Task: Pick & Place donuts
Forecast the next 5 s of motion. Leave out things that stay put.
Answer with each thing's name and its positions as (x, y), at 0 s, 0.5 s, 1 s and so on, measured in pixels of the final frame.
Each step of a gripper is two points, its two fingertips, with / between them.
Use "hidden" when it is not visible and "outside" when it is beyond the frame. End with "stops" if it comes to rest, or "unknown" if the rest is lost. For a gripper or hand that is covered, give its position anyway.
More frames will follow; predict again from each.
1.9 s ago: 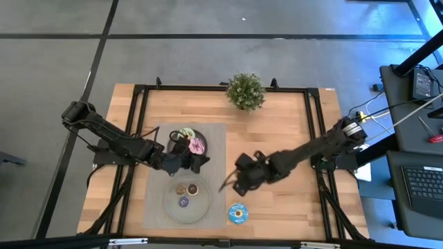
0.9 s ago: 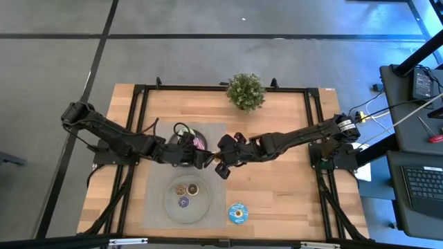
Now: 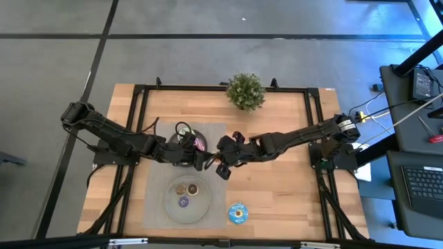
small orange donut: (215, 160) (208, 174) (196, 192) (193, 203) (195, 203) (196, 202) stops
robot's left gripper: (214, 155)/(214, 155) (213, 162)/(213, 162) (188, 197)/(188, 197) (195, 202)/(195, 202) (196, 201)/(196, 201) (196, 199)/(197, 201) (195, 199)/(197, 204) (195, 198)/(197, 203) (191, 192)/(193, 197) (188, 192)/(191, 197) (203, 177)/(205, 182)
robot's right gripper: (216, 156)/(216, 156) (222, 161)/(226, 152) (235, 162)/(240, 153) (234, 160)/(239, 152) (233, 160)/(239, 152) (234, 160)/(239, 152) (234, 160)/(239, 152) (234, 160)/(239, 152) (234, 160)/(239, 152) (234, 160)/(239, 152) (240, 182)/(242, 172)

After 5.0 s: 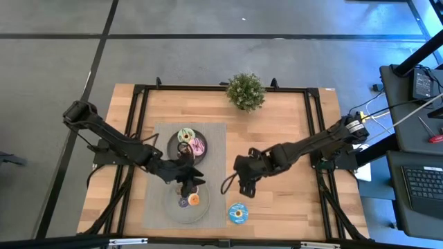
large blue donut: (237, 213) (237, 213) (237, 213) (237, 213) (237, 213) (228, 188) (222, 170) (220, 167) (219, 167) (217, 164) (216, 164)
robot's left gripper: (203, 177)/(205, 182) (206, 175)/(207, 181) (206, 176)/(206, 182) (206, 173)/(207, 179) (206, 173)/(207, 179) (208, 168)/(210, 172) (211, 159)/(213, 163) stops
robot's right gripper: (240, 182)/(242, 172) (237, 202)/(239, 192) (240, 212)/(242, 202) (239, 212)/(241, 202) (239, 209)/(240, 205) (240, 182)/(240, 181) (222, 164)/(222, 163) (219, 163)/(219, 162) (219, 163)/(219, 162) stops

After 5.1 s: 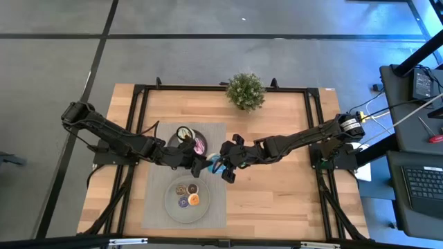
large blue donut: (216, 164) (215, 161) (203, 156) (182, 149) stops
robot's left gripper: (210, 160)/(213, 163) (211, 160)/(212, 161) (205, 159)/(205, 159) (180, 147)/(181, 147) (180, 149)/(180, 149) (178, 145)/(178, 145) (176, 146)/(176, 146) (175, 145)/(178, 145) (170, 145)/(175, 147) (168, 148)/(173, 149) (173, 146)/(178, 148)
robot's right gripper: (217, 160)/(217, 159) (217, 160)/(218, 158) (224, 146)/(228, 138) (243, 143)/(248, 135) stops

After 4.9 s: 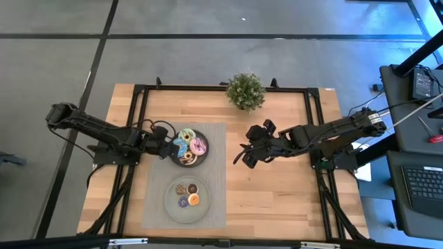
robot's left gripper: (170, 146)/(175, 148) (173, 143)/(180, 146) (178, 139)/(183, 142) (184, 128)/(186, 134) (177, 128)/(176, 135) (168, 124)/(166, 131) (168, 124)/(167, 130) (173, 130)/(172, 137) (175, 134)/(174, 141) stops
robot's right gripper: (241, 144)/(246, 137) (241, 144)/(246, 137) (246, 145)/(251, 137) (251, 154)/(254, 146) (262, 145)/(264, 137) (278, 143)/(277, 135) (286, 137)/(285, 129) (284, 141)/(283, 133) (283, 142)/(282, 135) (278, 145)/(277, 137) (278, 141)/(278, 132)

